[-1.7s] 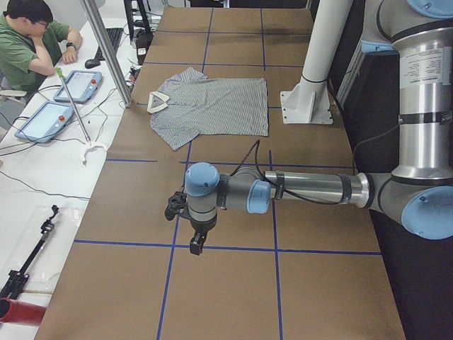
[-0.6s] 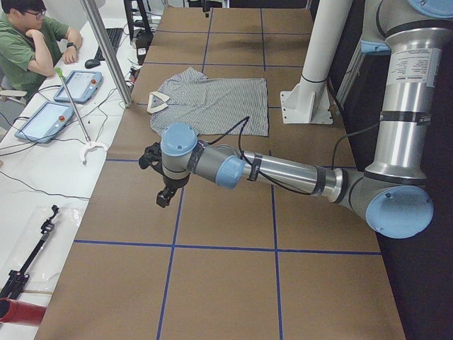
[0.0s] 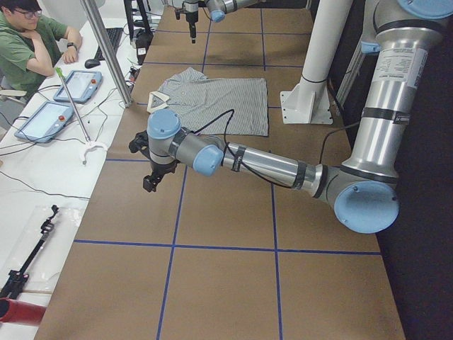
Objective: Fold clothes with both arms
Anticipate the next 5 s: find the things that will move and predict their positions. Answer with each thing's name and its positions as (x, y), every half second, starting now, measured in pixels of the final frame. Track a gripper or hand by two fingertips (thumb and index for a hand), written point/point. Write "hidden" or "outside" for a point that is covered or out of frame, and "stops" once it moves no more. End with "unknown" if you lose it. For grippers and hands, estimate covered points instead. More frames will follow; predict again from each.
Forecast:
robot's left gripper: (154, 189)/(171, 173) (151, 186)/(166, 168) (151, 185)/(166, 167) (150, 185)/(165, 167) (150, 185)/(165, 167) (150, 184)/(166, 166) (150, 183)/(165, 165) (150, 184)/(166, 166) (151, 185)/(166, 167) (150, 184)/(165, 166) (150, 168)/(161, 150)
robot's right gripper: (194, 46)/(193, 40) (187, 67)/(188, 60) (188, 70)/(189, 63) (191, 72)/(192, 65) (192, 73)/(193, 67) (192, 72)/(192, 70) (191, 70)/(191, 70) (195, 76)/(195, 76) (185, 88)/(185, 88) (182, 88)/(182, 86) (180, 83)/(181, 76)

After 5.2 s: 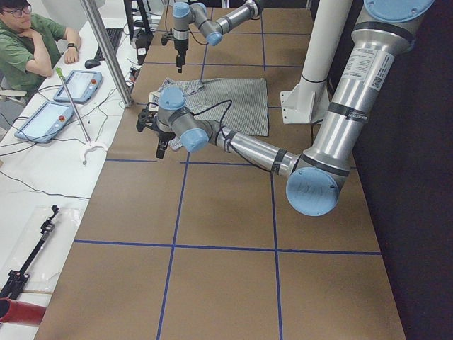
robot's left gripper: (160, 157)/(166, 140) (177, 149)/(179, 134) (177, 150)/(178, 137) (175, 153)/(177, 140) (174, 153)/(176, 142) (174, 145)/(174, 145) (172, 129)/(172, 129) (174, 112)/(174, 112) (176, 111)/(175, 105) (180, 108)/(179, 94) (198, 116)/(199, 101)
robot's right gripper: (181, 74)/(183, 67) (187, 60)/(188, 52) (189, 59)/(189, 51) (189, 59)/(189, 51) (189, 59)/(189, 51) (189, 59)/(189, 51) (189, 59)/(189, 51) (189, 58)/(189, 51) (188, 58)/(189, 51) (190, 59)/(192, 51) (214, 65)/(216, 58)

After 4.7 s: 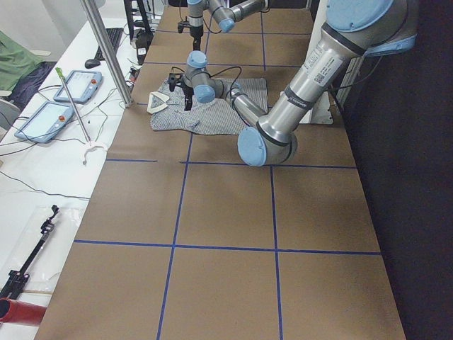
robot's left gripper: (186, 110)/(186, 96) (205, 122)/(206, 107) (216, 126)/(217, 110) (217, 126)/(218, 110) (217, 126)/(218, 110) (217, 126)/(218, 110) (217, 125)/(218, 109) (224, 129)/(223, 113) (254, 132)/(248, 119) (270, 135)/(263, 124) (270, 139)/(263, 128)
robot's right gripper: (197, 60)/(199, 53) (228, 71)/(229, 64) (259, 81)/(261, 73) (264, 83)/(265, 75) (262, 84)/(263, 76) (262, 83)/(263, 78) (262, 81)/(262, 81) (261, 80)/(261, 80) (258, 78)/(258, 77) stops

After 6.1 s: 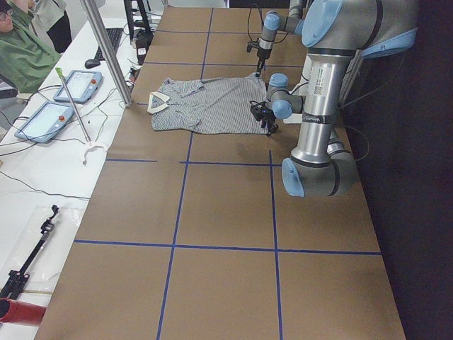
striped polo shirt: (210, 106) (210, 106) (210, 104) (218, 105) (227, 106) (231, 107) (223, 108) (216, 110) (212, 111) stops
hand on the right: outside (31, 26)/(28, 23) (41, 58)/(43, 61) (46, 65)/(48, 70) (48, 65)/(51, 70) stops
robot's left gripper: (269, 136)/(263, 127) (267, 130)/(266, 129) (267, 126)/(267, 126) (285, 110)/(285, 110) (300, 100)/(300, 100) (280, 105)/(280, 105) (246, 109)/(246, 108) (213, 119)/(213, 119) (200, 133)/(200, 133) (198, 132)/(198, 132) (194, 131)/(194, 131)
robot's right gripper: (258, 77)/(258, 77) (258, 77)/(258, 77) (258, 76)/(258, 76) (265, 70)/(265, 70) (278, 64)/(278, 64) (257, 65)/(257, 65) (225, 68)/(225, 68) (204, 72)/(204, 72) (194, 75)/(194, 74) (190, 75)/(190, 75) (189, 76)/(189, 76)

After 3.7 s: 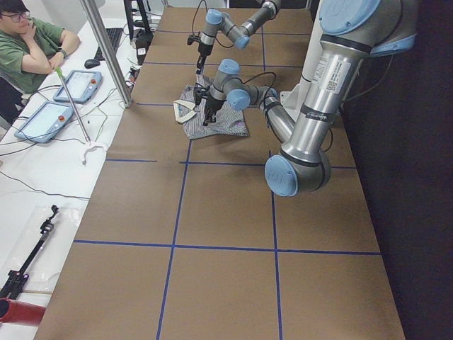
hand on the left: (25, 31)/(30, 24) (24, 30)/(29, 23) (24, 30)/(27, 22) (23, 29)/(26, 21) (23, 29)/(27, 21) (22, 31)/(22, 27) (20, 33)/(16, 34) stops
robot's left gripper: (205, 126)/(205, 126) (199, 134)/(199, 134) (196, 131)/(196, 131) (193, 131)/(193, 131) (191, 133)/(191, 133) (190, 131)/(190, 131) (190, 129)/(190, 128) (194, 129)/(192, 117) (200, 118)/(198, 104) (202, 112)/(200, 98) (203, 111)/(200, 96)
robot's right gripper: (198, 75)/(198, 75) (192, 74)/(192, 74) (189, 76)/(189, 75) (189, 77)/(189, 77) (190, 77)/(190, 77) (189, 78)/(190, 77) (189, 78)/(189, 78) (192, 79)/(195, 74) (210, 76)/(213, 70) (222, 82)/(225, 75) (227, 86)/(229, 79)

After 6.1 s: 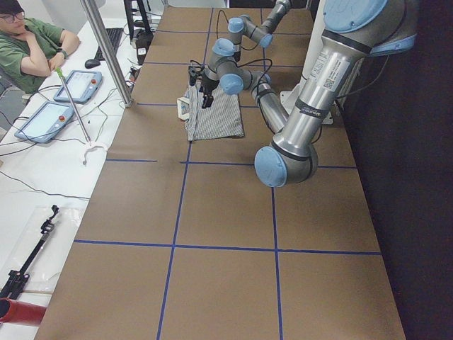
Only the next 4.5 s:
striped polo shirt: (213, 109) (226, 103) (238, 96) (244, 93) (244, 93) (244, 93) (244, 93) (243, 93) (238, 96) (234, 98)
robot's left gripper: (203, 108)/(201, 93) (203, 108)/(201, 93) (209, 109)/(207, 94) (240, 114)/(233, 101) (261, 120)/(251, 111) (261, 122)/(251, 113) (259, 123)/(250, 114) (255, 121)/(252, 119) (251, 119)/(250, 118) (233, 119)/(233, 119)
robot's right gripper: (233, 81)/(233, 81) (257, 70)/(257, 70) (275, 67)/(275, 65) (252, 62)/(254, 57) (241, 57)/(244, 52) stops

